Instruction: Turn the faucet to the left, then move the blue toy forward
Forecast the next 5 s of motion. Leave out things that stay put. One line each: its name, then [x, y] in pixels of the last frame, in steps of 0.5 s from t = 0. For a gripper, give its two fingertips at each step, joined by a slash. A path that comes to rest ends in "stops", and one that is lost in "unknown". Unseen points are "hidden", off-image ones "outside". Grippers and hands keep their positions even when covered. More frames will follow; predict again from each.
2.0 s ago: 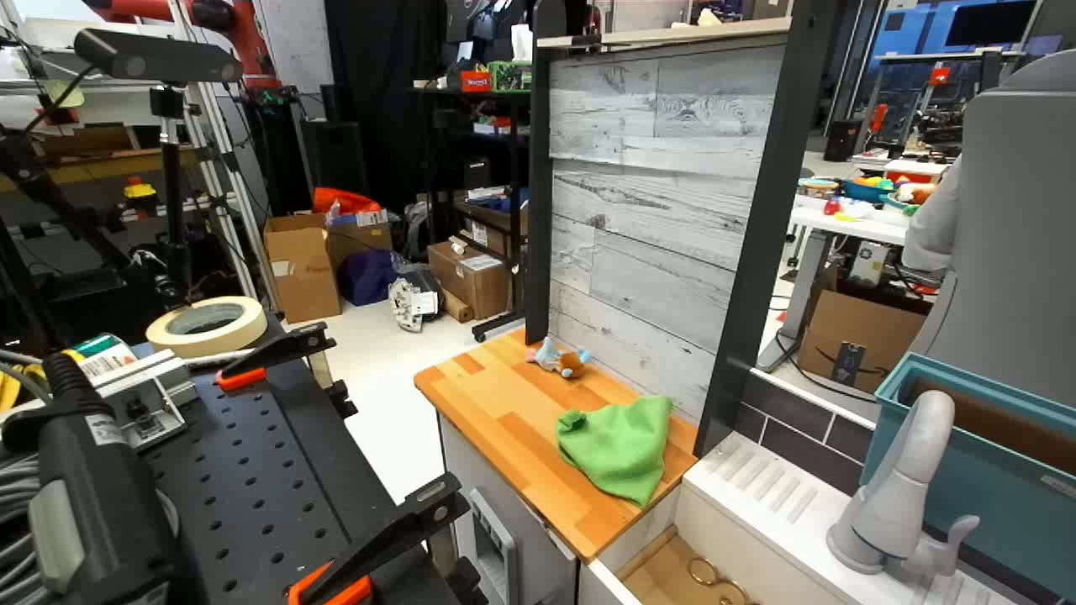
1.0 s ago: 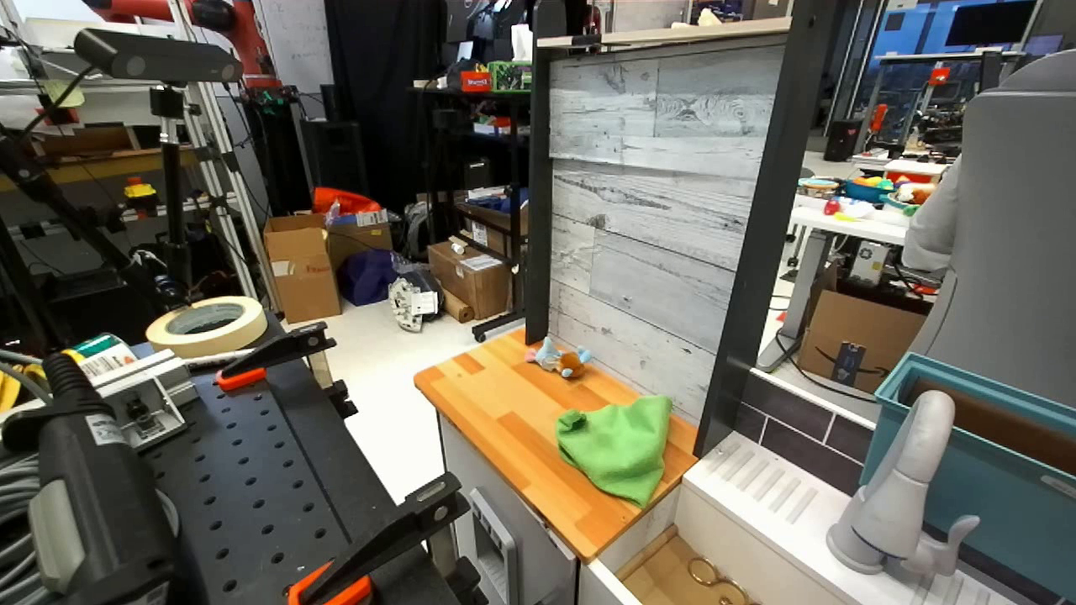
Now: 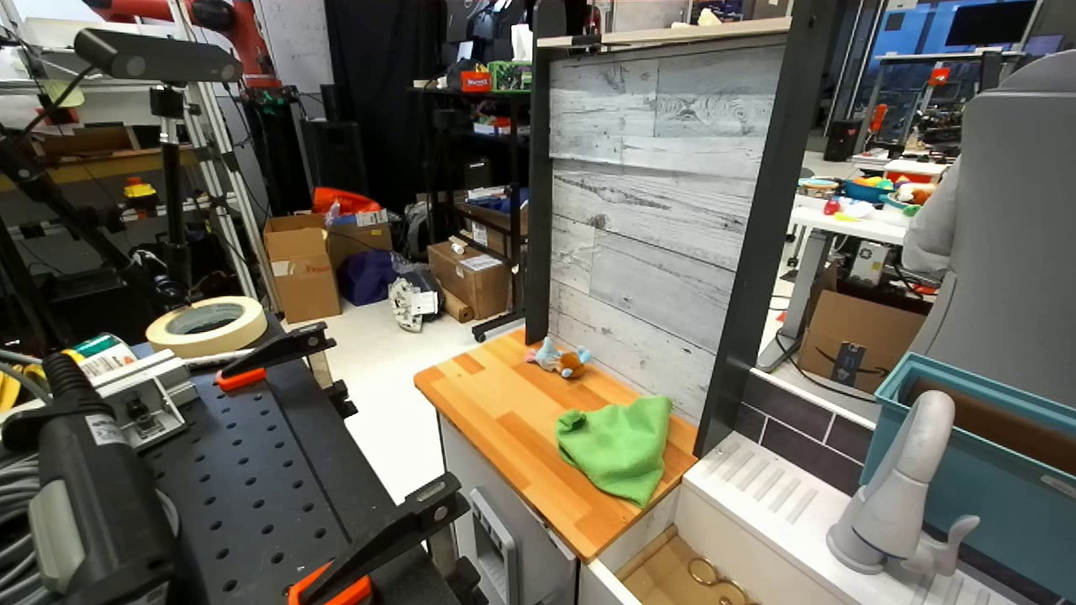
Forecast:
gripper: outside outside/[515, 89] [1050, 214]/[768, 252] outside/[828, 338] outside/[832, 332] outside/[834, 335] [1002, 371]/[805, 338] [1048, 422]/[846, 377] [1052, 502]/[855, 438] [1020, 521]/[846, 457] [960, 495]/[843, 451]

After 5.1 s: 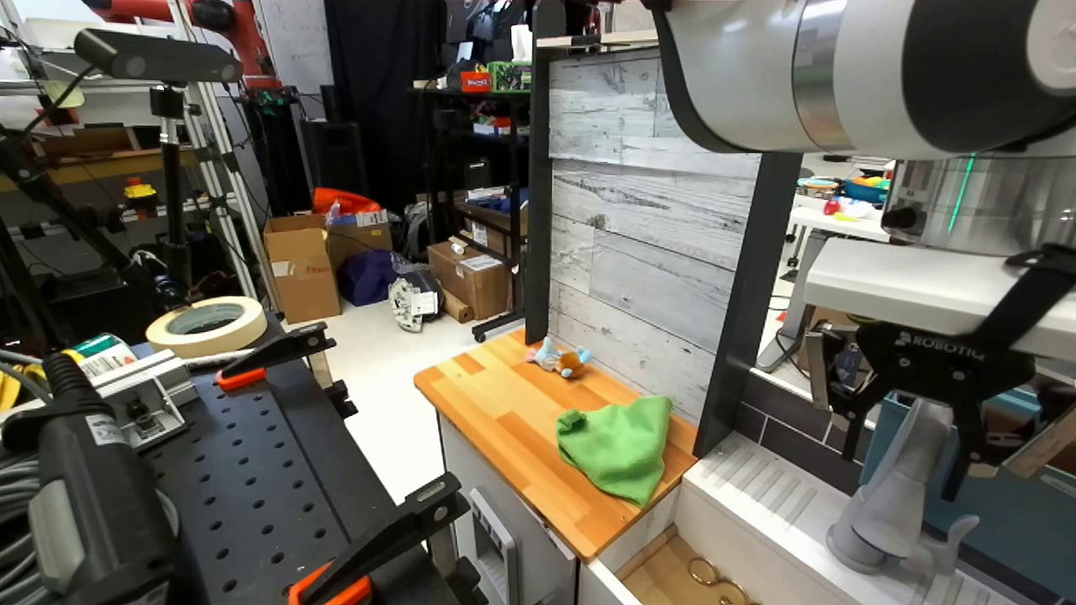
grey toy faucet: [894, 481] [888, 481] [881, 479] [872, 472] [864, 465] [859, 458] [858, 452] stops
gripper: [948, 494]/[853, 459] [914, 494]/[871, 476] [906, 487]/[865, 466] [885, 475]/[850, 453] [858, 453]/[828, 433] [837, 433]/[814, 413] [822, 410]/[806, 391] [817, 401]/[797, 374] [839, 400]/[792, 345] [853, 425]/[775, 365] [755, 415]/[670, 373]

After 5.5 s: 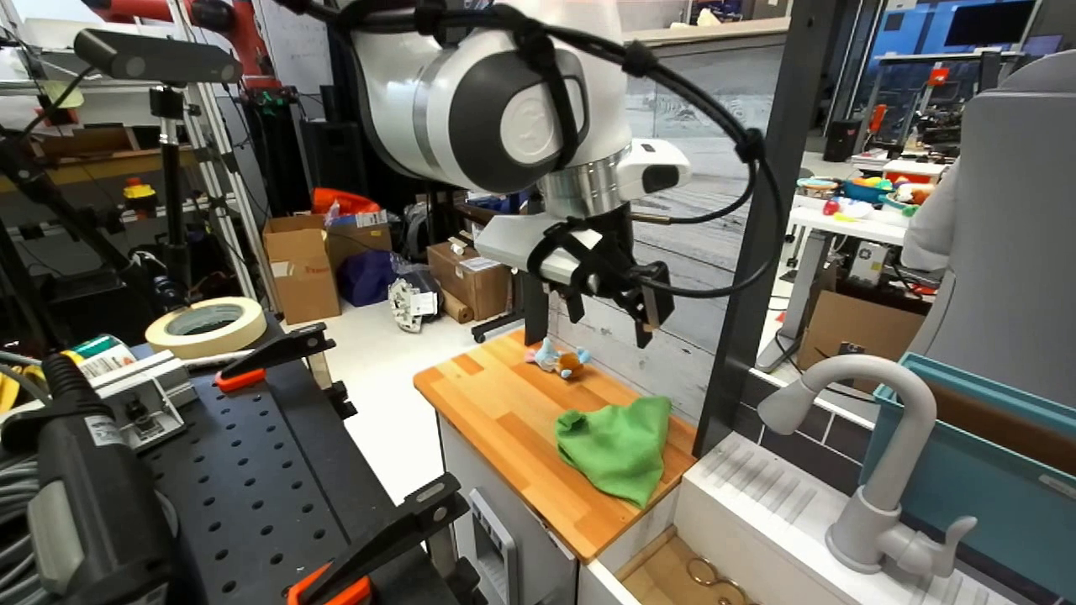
blue plush toy: [560, 358] [560, 358] [560, 358] [560, 358] [560, 358] [560, 358] [560, 358] [556, 352] [532, 341] [490, 350] [476, 365]
gripper: [642, 340]/[580, 319] [600, 347]/[546, 330] [609, 348]/[554, 332] [599, 354]/[549, 333] [579, 358]/[540, 330] [581, 359]/[548, 328] [579, 375]/[557, 353] [580, 367]/[574, 361] [554, 344]/[548, 340] [502, 358]/[497, 355] [495, 365]/[490, 362]

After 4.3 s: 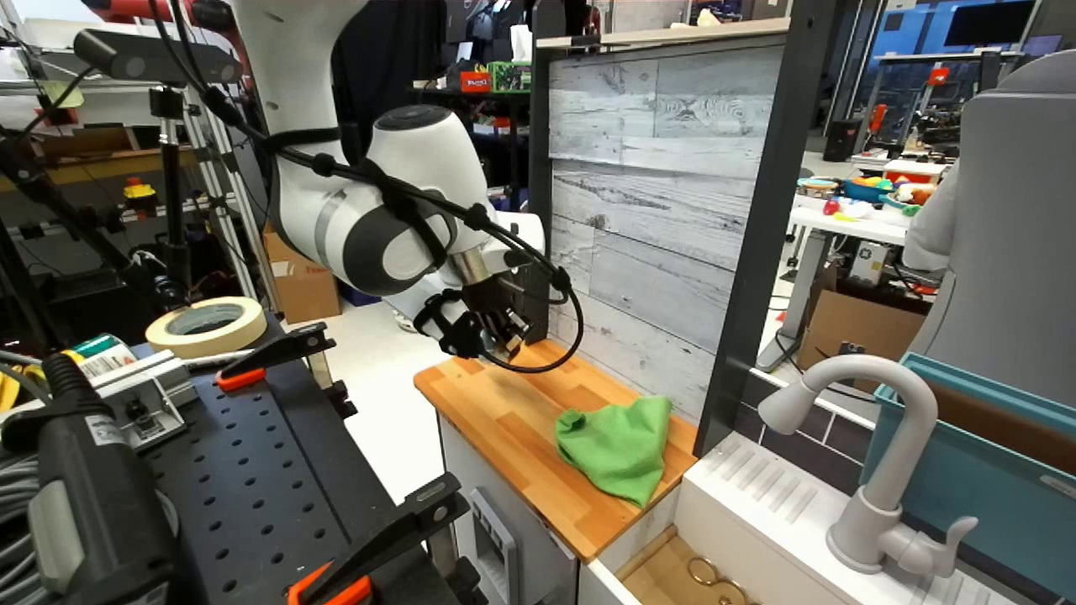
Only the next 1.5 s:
blue plush toy: [496, 344] [477, 362] [477, 371] [478, 379]
gripper: [514, 351]/[508, 347] [496, 363]/[490, 359] [497, 375]/[492, 372] [518, 380]/[494, 365]

